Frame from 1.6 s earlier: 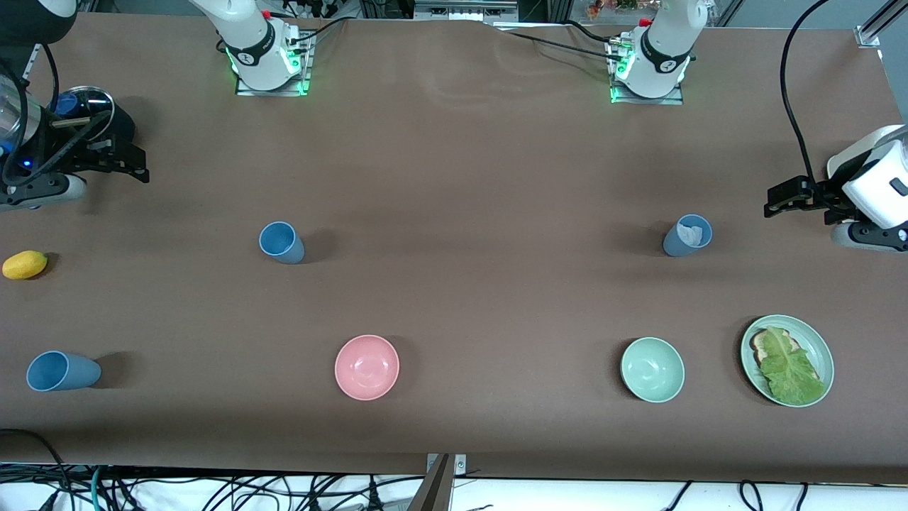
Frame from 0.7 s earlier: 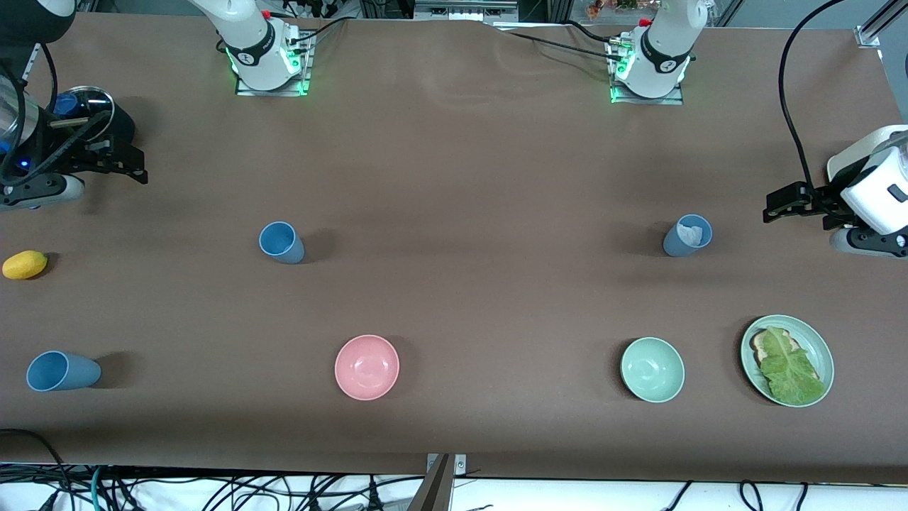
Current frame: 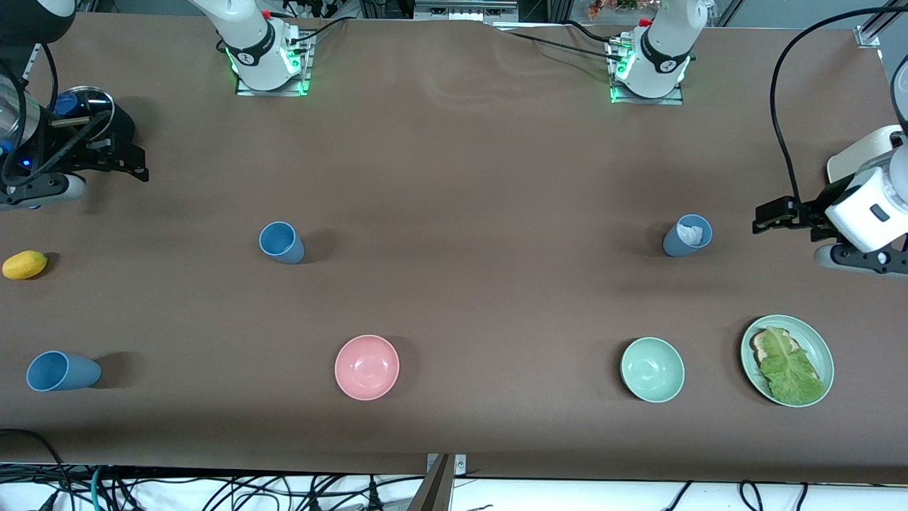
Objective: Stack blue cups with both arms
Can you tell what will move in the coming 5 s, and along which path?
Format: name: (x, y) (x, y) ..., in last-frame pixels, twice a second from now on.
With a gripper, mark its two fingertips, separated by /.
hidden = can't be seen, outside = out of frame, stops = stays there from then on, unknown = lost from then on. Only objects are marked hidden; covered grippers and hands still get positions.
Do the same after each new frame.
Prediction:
blue cup with pale interior: (687, 236) (687, 236) (687, 236) (687, 236) (687, 236) (687, 236) (687, 236) (687, 236) (680, 235) (669, 234) (658, 233)
robot's left gripper: (756, 228)/(809, 235) (722, 240)/(771, 249) (703, 246)/(748, 255) (688, 238)/(732, 247) (672, 229)/(713, 235) (662, 225)/(702, 227) (654, 222)/(693, 223) (651, 226)/(686, 226) (656, 227)/(672, 227) (668, 231)/(669, 231) (653, 232)/(654, 232)
robot's right gripper: (88, 186)/(145, 177) (94, 186)/(150, 177) (99, 185)/(154, 175) (107, 185)/(162, 176) (107, 185)/(162, 175) (107, 185)/(162, 176) (113, 192)/(167, 182) (187, 244)/(234, 237) (227, 255)/(268, 248) (235, 243)/(274, 237) (239, 246)/(275, 241)

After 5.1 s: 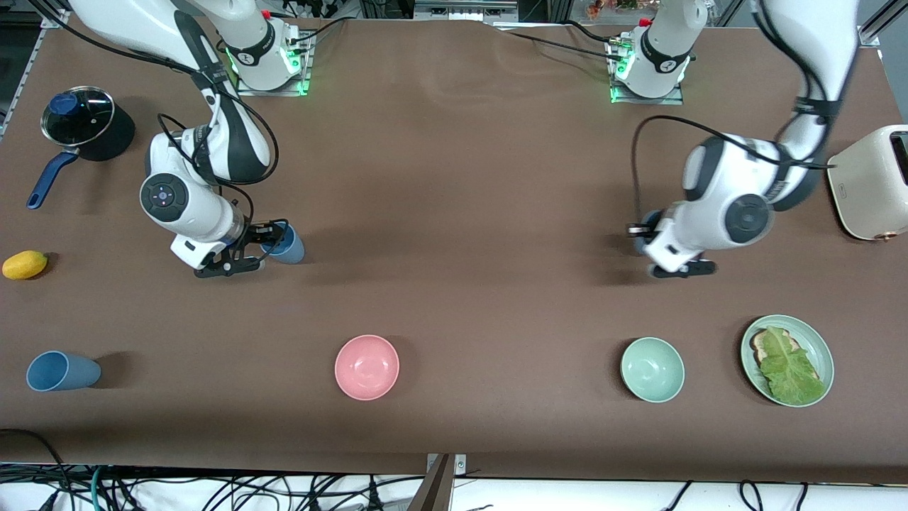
blue cup: (281, 243) (281, 243) (281, 243) (281, 243) (281, 243) (307, 235) (363, 218) (419, 202) (467, 202) (473, 210) (474, 217)
blue cup with pale interior: (657, 233) hidden hidden hidden hidden (472, 237) stops
robot's left gripper: (641, 231)/(642, 231) (539, 204)/(540, 204) (470, 211)/(471, 211) (461, 232)/(462, 232) (454, 239)/(467, 232) (474, 255)/(511, 239) (576, 257)/(618, 249) (658, 259)/(701, 255) (678, 257)/(719, 253) (693, 208)/(738, 207) (709, 163)/(757, 161)
robot's right gripper: (240, 247)/(275, 242) (248, 249)/(256, 248) (252, 247)/(253, 247) (236, 244)/(261, 241) (251, 247)/(274, 243) (264, 247)/(266, 247) (271, 246)/(273, 246) (381, 206)/(383, 206) (448, 195)/(450, 195) (457, 205)/(459, 205) (456, 206)/(458, 207)

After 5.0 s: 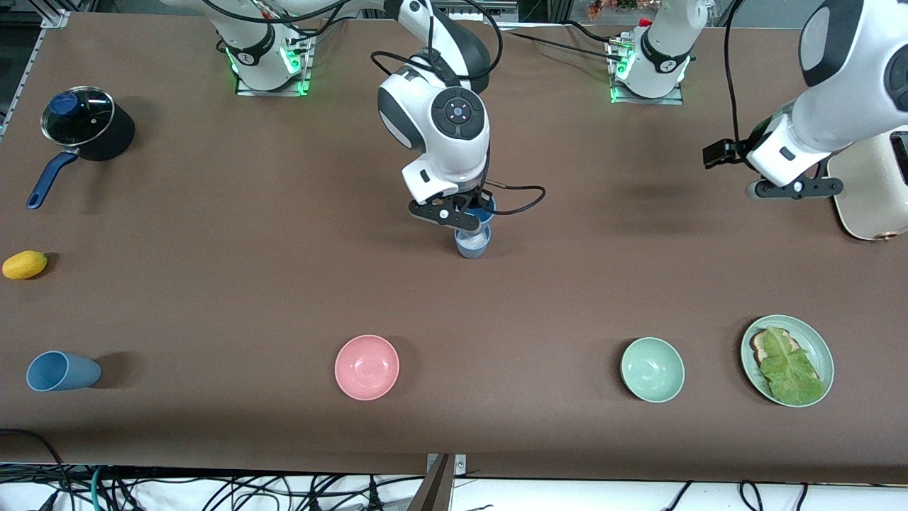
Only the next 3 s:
robot's left gripper: (709, 163)/(757, 161) (748, 122)/(805, 119) (776, 116)/(839, 115) (775, 167)/(836, 167) (771, 182)/(829, 178) (782, 194)/(835, 186) (775, 184)/(830, 177)
robot's right gripper: (456, 206)/(458, 207) (451, 207)/(461, 210) (420, 217)/(446, 225) (299, 250)/(347, 258) (169, 241)/(221, 248) (126, 203)/(177, 206) (119, 182)/(173, 184)

